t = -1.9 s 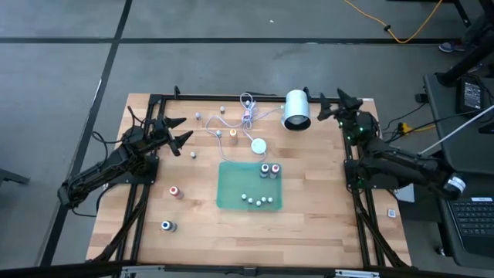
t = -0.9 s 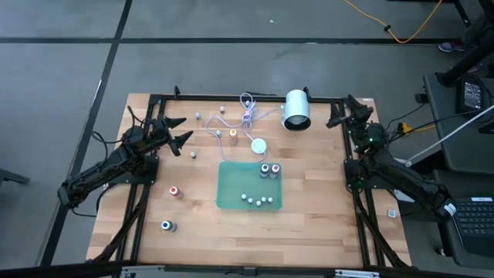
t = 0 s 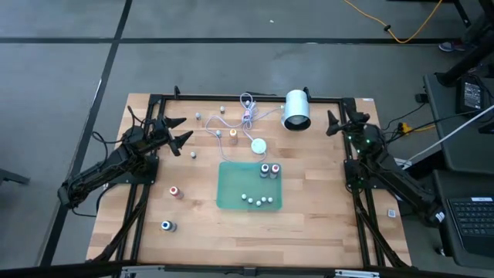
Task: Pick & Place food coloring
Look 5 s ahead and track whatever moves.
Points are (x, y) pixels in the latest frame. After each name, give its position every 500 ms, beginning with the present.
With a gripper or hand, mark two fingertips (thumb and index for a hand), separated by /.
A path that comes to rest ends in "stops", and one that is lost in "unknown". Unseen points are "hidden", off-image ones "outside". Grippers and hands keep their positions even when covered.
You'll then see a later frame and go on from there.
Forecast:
human hand: outside outside outside outside outside outside outside (199, 276)/(184, 269) (211, 276)/(196, 267) (221, 276)/(208, 262) (223, 274)/(212, 256)
robot's left gripper: (187, 119)/(193, 131) (187, 119)/(193, 131) (187, 119)/(193, 131) (186, 118)/(191, 130) (180, 100)/(187, 114) (187, 88)/(200, 97) (204, 79)/(219, 88) (222, 85)/(231, 98) (233, 82)/(239, 96) (238, 90)/(240, 104) (240, 93)/(241, 106)

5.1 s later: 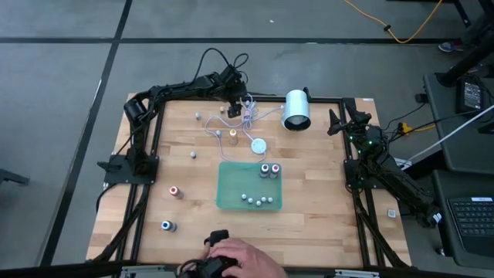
human hand: (222, 273)/(211, 254) (223, 267)/(212, 249) (223, 265)/(213, 246) (225, 267)/(215, 249) (228, 273)/(219, 255) (229, 271)/(220, 254) (233, 269)/(225, 252) stops
robot's left gripper: (240, 93)/(242, 106) (237, 94)/(245, 103) (237, 94)/(245, 101) (238, 96)/(244, 100) (242, 99)/(247, 105) (243, 97)/(249, 102) stops

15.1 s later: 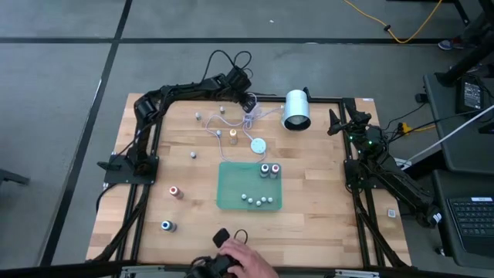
human hand: (228, 269)/(219, 253) (210, 276)/(198, 273) outside outside outside outside outside outside outside outside outside
robot's left gripper: (248, 97)/(250, 99) (240, 93)/(242, 95) (220, 106)/(222, 108) (215, 113)/(217, 115) (221, 133)/(222, 136) (239, 157)/(239, 161) (247, 175)/(248, 178) (239, 183)/(240, 185) (236, 188)/(238, 191) (238, 194)/(239, 196) (239, 195)/(241, 198)

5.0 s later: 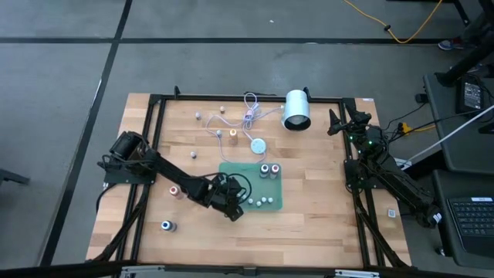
robot's left gripper: (239, 195)/(241, 198) (238, 192)/(242, 198) (239, 188)/(244, 197) (231, 155)/(237, 165) (215, 110)/(225, 120) (211, 87)/(222, 95) (216, 94)/(226, 100) (217, 102)/(226, 107) (218, 106)/(227, 111) (220, 106)/(225, 110) (220, 109)/(222, 110)

